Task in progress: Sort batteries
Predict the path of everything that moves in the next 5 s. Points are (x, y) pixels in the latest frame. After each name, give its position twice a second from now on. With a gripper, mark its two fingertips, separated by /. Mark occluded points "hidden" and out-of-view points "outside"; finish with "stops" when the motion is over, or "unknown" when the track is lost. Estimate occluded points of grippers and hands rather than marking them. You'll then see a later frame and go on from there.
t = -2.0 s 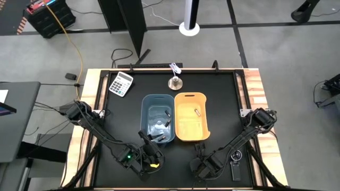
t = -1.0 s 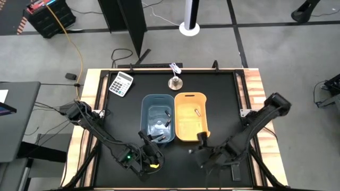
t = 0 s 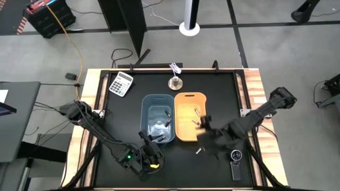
silver battery: (195, 122) (198, 117) stops
silver battery: (199, 151) (199, 151) hidden hidden hidden (200, 148) hidden hidden hidden hidden (192, 158)
right gripper: (195, 128)/(196, 135) (199, 154)/(199, 161) (195, 152)/(194, 160) (194, 150)/(191, 157) (197, 149)/(193, 155) (200, 149)/(195, 152) (199, 149)/(195, 153) (198, 150)/(194, 153) (198, 151)/(194, 154) (198, 152)/(195, 155) (199, 143)/(198, 146)

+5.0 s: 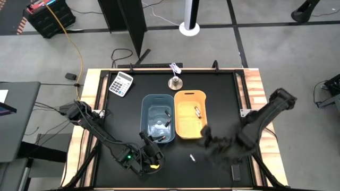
silver battery: (192, 158) (183, 157) (174, 156) (166, 155) (160, 155) (156, 155) hidden hidden hidden (153, 155) (153, 155)
black battery: (161, 138) (161, 138) (161, 138) (161, 138) (161, 138) (161, 138) (161, 138) (159, 140) (156, 142) stops
black battery: (167, 124) (167, 124) (167, 124) (167, 124) (167, 124) (167, 124) (167, 124) (161, 130) (154, 136) (150, 140) (150, 140)
black battery: (168, 114) (168, 114) (168, 114) (168, 114) (168, 114) (168, 114) (168, 114) (163, 124) (158, 134) (156, 140) (156, 140)
left gripper: (164, 136)/(166, 144) (164, 136)/(166, 144) (164, 137)/(166, 145) (159, 152)/(163, 160) (150, 153)/(154, 161) (143, 153)/(149, 160) (148, 148)/(155, 153) (150, 147)/(157, 152) (153, 146)/(159, 151) (155, 145)/(161, 151) (150, 149)/(157, 155)
right gripper: (199, 143)/(198, 146) (191, 133)/(192, 138) (185, 158)/(184, 163) (177, 161)/(177, 168) (181, 155)/(183, 162) (186, 150)/(190, 157) (192, 149)/(197, 155) stops

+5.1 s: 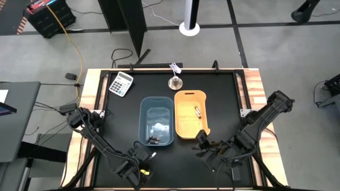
silver battery: (153, 155) (153, 155) hidden hidden hidden hidden (167, 160) (185, 135) (188, 126) (188, 123) (187, 121)
left gripper: (149, 150)/(156, 156) (150, 152)/(157, 158) (152, 153)/(157, 158) (152, 153)/(156, 157) (152, 153)/(156, 157) (154, 156)/(156, 159) (163, 158)/(166, 161) (184, 134)/(185, 137) (186, 125)/(187, 129) (182, 121)/(184, 127) (172, 122)/(171, 127)
right gripper: (192, 149)/(195, 155) (191, 150)/(195, 155) (191, 150)/(195, 155) (191, 150)/(195, 155) (191, 150)/(195, 155) (191, 150)/(195, 155) (194, 149)/(198, 155) (206, 146)/(210, 153) (212, 143)/(215, 150) (215, 140)/(218, 147) (216, 134)/(218, 139)

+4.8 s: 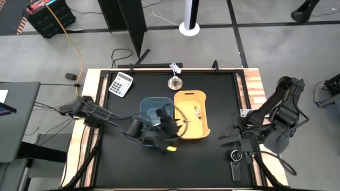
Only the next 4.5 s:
silver battery: (187, 121) (188, 123) (188, 125) (189, 128) (191, 133) (191, 135) stops
left gripper: (181, 119)/(183, 125) (157, 120)/(156, 121) (143, 115)/(143, 116) (137, 115)/(137, 116) (134, 116)/(134, 118) (132, 118)/(132, 119) (132, 118)/(132, 119) (132, 120)/(132, 121) (132, 123)/(132, 124) (132, 125)/(131, 126)
right gripper: (217, 138)/(220, 145) (214, 126)/(215, 127) (212, 111)/(213, 112) (211, 107)/(212, 108) (212, 111)/(213, 112) stops

